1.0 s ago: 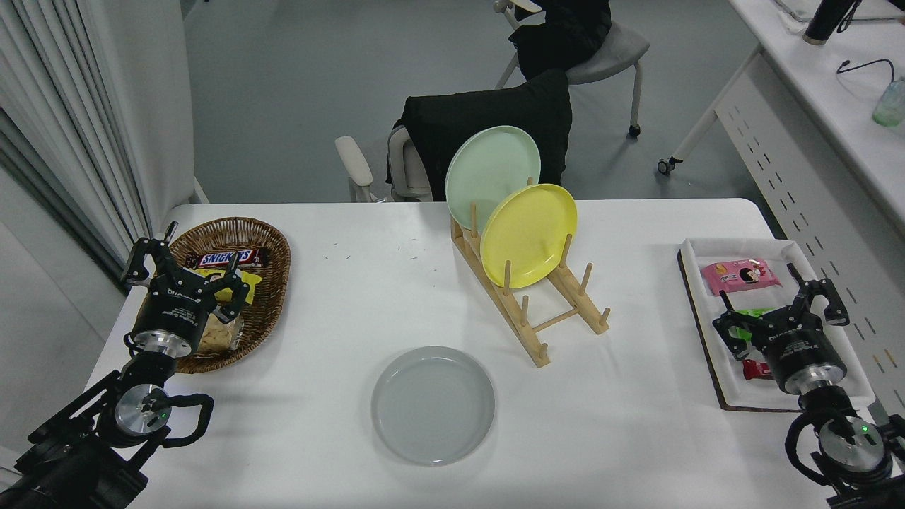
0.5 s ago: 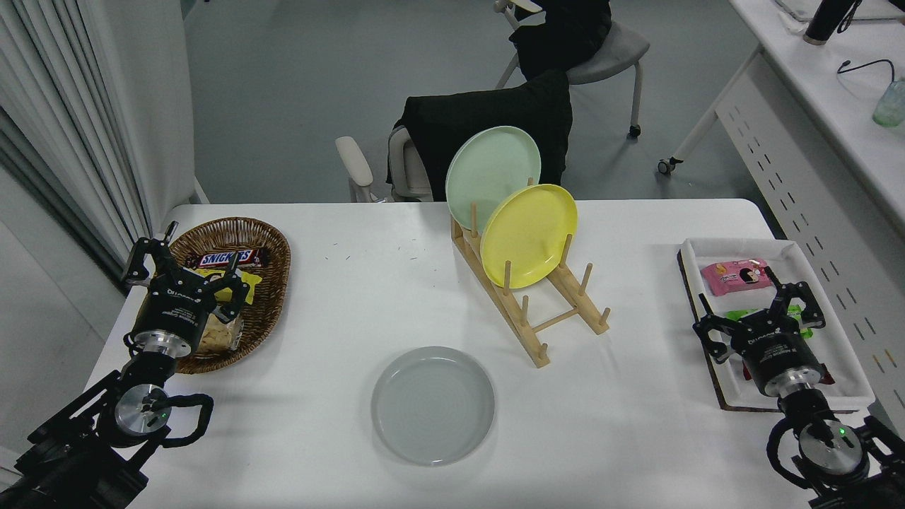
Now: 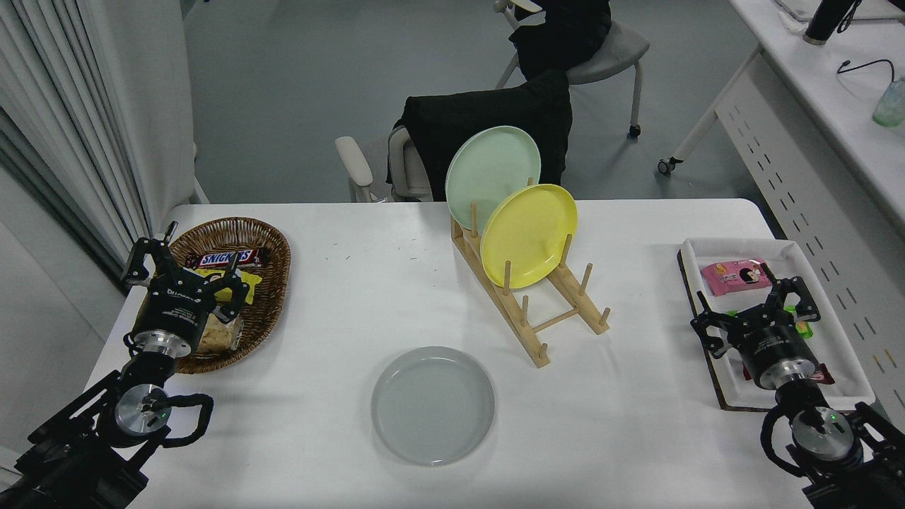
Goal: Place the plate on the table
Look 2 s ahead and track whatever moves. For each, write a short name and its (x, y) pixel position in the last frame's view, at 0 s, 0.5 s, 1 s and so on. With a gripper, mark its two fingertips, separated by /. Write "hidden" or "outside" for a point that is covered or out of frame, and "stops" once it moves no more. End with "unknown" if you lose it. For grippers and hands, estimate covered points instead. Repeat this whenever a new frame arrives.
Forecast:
robot's right gripper: (767, 270)/(708, 294) (746, 254)/(688, 280) (741, 243)/(683, 271) (731, 243)/(675, 274) (738, 236)/(681, 267)

